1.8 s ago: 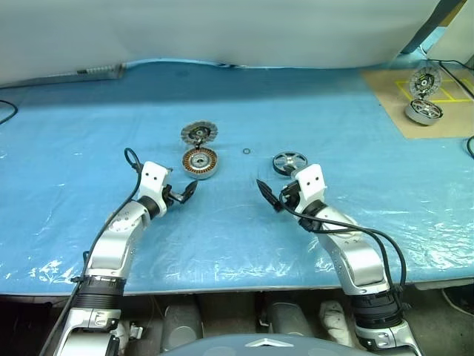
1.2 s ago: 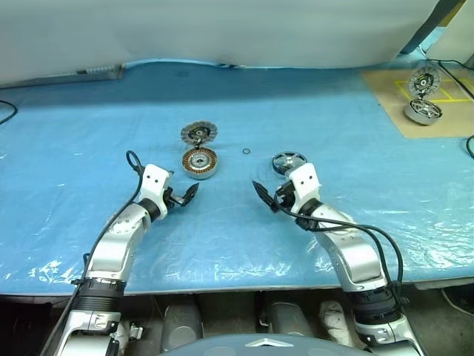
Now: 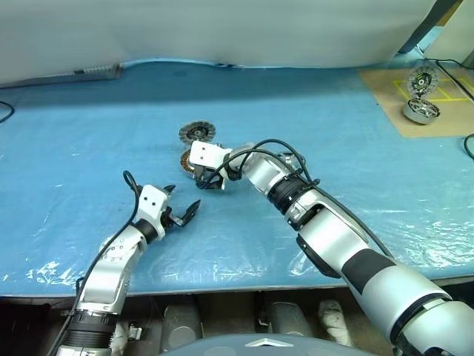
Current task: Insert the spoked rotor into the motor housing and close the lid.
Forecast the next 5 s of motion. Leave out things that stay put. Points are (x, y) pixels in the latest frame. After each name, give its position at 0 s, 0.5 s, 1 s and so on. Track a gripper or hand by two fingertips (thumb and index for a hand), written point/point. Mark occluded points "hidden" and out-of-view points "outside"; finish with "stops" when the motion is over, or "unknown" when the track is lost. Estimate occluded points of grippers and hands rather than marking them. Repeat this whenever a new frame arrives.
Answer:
motor housing with copper coils: (198, 162) (193, 163) (191, 164) (196, 168) (215, 176) (233, 180) (243, 181) (244, 182) (239, 182) (237, 181) (234, 180)
round grey motor lid: (197, 133) (192, 133) (190, 134) (194, 138) (214, 146) (235, 151) (247, 152) (248, 151) (242, 151) (239, 152) (231, 157)
right gripper: (197, 180)/(200, 159) (193, 182)/(197, 162) (186, 182)/(192, 164) (189, 178)/(194, 166) (209, 188)/(214, 174) (227, 194)/(233, 179) (236, 193)/(244, 175) (234, 192)/(249, 166) (269, 154)/(288, 133) (254, 152)/(272, 134) (236, 153)/(253, 138)

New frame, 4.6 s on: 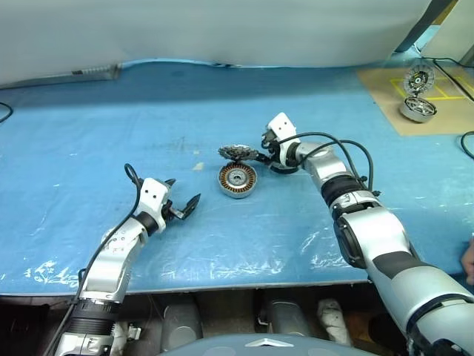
spoked metal rotor: (285, 163) hidden (287, 162) (295, 165) (297, 165) (297, 165) (297, 166) hidden hidden hidden hidden
left gripper: (176, 179)/(201, 194) (177, 177)/(202, 191) (175, 163)/(198, 175) (181, 132)/(201, 146) (210, 133)/(229, 148) (213, 134)/(232, 149) (194, 143)/(212, 159) (188, 162)/(209, 180) (193, 174)/(218, 192) (198, 181)/(222, 198) (201, 180)/(225, 197)
right gripper: (248, 154)/(265, 136) (240, 146)/(257, 132) (256, 126)/(278, 114) (262, 162)/(285, 147) (267, 196)/(293, 183) (275, 185)/(303, 172) (280, 154)/(303, 141) (264, 144)/(280, 131) (239, 155)/(253, 140) (241, 156)/(250, 140) (240, 156)/(248, 140)
human hand: (467, 280)/(472, 277) (467, 281)/(472, 278) (467, 280)/(472, 277) outside outside outside outside outside (447, 224)/(435, 214) (241, 138)/(231, 143) (247, 135)/(241, 143)

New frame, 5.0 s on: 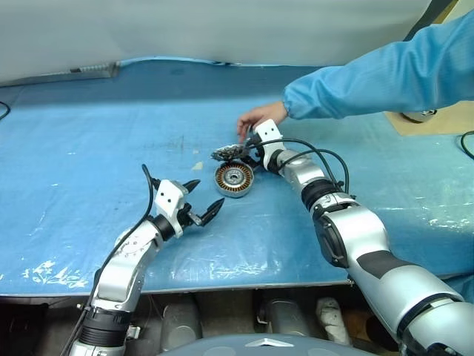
right gripper: (240, 156)/(248, 140) (243, 156)/(250, 143) (247, 156)/(253, 146) (250, 158)/(254, 146) (251, 160)/(253, 148) (252, 163)/(253, 149) (266, 149)/(266, 140) (282, 128)/(284, 124) (275, 148)/(278, 146) (245, 171)/(248, 169) (235, 174)/(238, 171)
human hand: (247, 135)/(241, 143) (322, 192)/(316, 188) (423, 256)/(415, 247) (446, 271)/(438, 262) (448, 273)/(442, 264) (450, 276)/(445, 267) (457, 284)/(452, 274) (463, 290)/(459, 281) (467, 298)/(462, 285) (465, 295)/(460, 282) (463, 294)/(459, 282)

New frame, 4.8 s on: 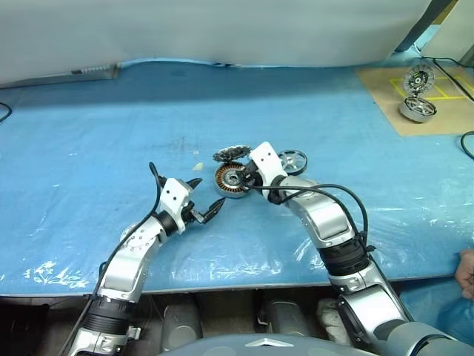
spoked metal rotor: (290, 163) (290, 163) (290, 163) (290, 163) (290, 163) (290, 163) (291, 163) (291, 163) (284, 162) (273, 160) (261, 156)
left gripper: (203, 179)/(226, 197) (203, 179)/(226, 198) (203, 180)/(226, 198) (203, 180)/(226, 198) (203, 180)/(226, 197) (203, 179)/(226, 197) (202, 181)/(225, 199) (189, 175)/(212, 189) (194, 179)/(216, 194) (201, 187)/(223, 203) (204, 189)/(225, 205)
right gripper: (236, 174)/(239, 171) (233, 174)/(237, 172) (230, 174)/(234, 172) (230, 175)/(234, 173) (230, 175)/(234, 173) (230, 176)/(233, 173) (237, 184)/(240, 181) (269, 183)/(272, 181) (283, 174)/(287, 169) (283, 170)/(289, 161) (280, 164)/(287, 155)
human hand: (464, 294)/(459, 282) (463, 294)/(459, 282) (463, 294)/(459, 282) (462, 294)/(458, 282) (462, 294)/(459, 282) (463, 294)/(459, 282) (463, 294)/(459, 282) (463, 295)/(459, 282) (405, 249)/(402, 239) (309, 176)/(307, 171) (306, 168)/(303, 163)

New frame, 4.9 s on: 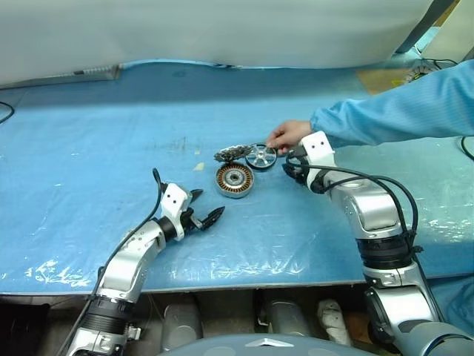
spoked metal rotor: (261, 156) (260, 155) (261, 156) (271, 162) (280, 168) (264, 182) (252, 180) (240, 178) (237, 177) (240, 177) (242, 177)
left gripper: (204, 190)/(225, 206) (205, 184)/(227, 201) (204, 182)/(226, 198) (203, 183)/(225, 199) (201, 183)/(224, 200) (200, 182)/(223, 199) (199, 183)/(222, 200) (197, 185)/(220, 201) (189, 176)/(211, 190) (194, 142)/(204, 149) (225, 129)/(228, 131)
right gripper: (282, 165)/(288, 156) (273, 157)/(283, 151) (247, 157)/(261, 145) (262, 166)/(272, 156) (277, 174)/(282, 168) (265, 190)/(268, 183) (255, 188)/(258, 182) (245, 186)/(248, 181) (245, 179)/(248, 175) (249, 187)/(253, 184) (254, 198)/(257, 196)
human hand: (268, 146)/(266, 142) (458, 254)/(452, 245) outside outside outside outside outside outside outside outside outside

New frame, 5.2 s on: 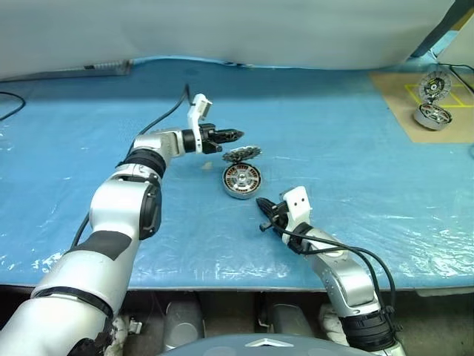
round grey motor lid: (241, 154) (246, 165) (246, 170) (245, 174) (241, 174) (238, 175) (237, 175) (236, 176) (237, 176) (240, 176) (244, 177)
left gripper: (241, 132)/(244, 134) (257, 157)/(260, 161) (243, 156)/(246, 159) (229, 155)/(232, 158) (215, 185)/(218, 187) (212, 189)/(215, 191) (211, 188)/(213, 189) (212, 185)/(214, 187) (220, 174)/(222, 177) (226, 169)/(229, 173) (229, 173)/(231, 177)
right gripper: (256, 200)/(259, 197) (259, 197)/(262, 195) (264, 185)/(273, 181) (269, 173)/(284, 166) (235, 174)/(255, 161) (224, 175)/(242, 162) (222, 176)/(239, 164) (221, 178)/(238, 166) (222, 178)/(239, 165) (225, 180)/(243, 166) (232, 187)/(253, 169)

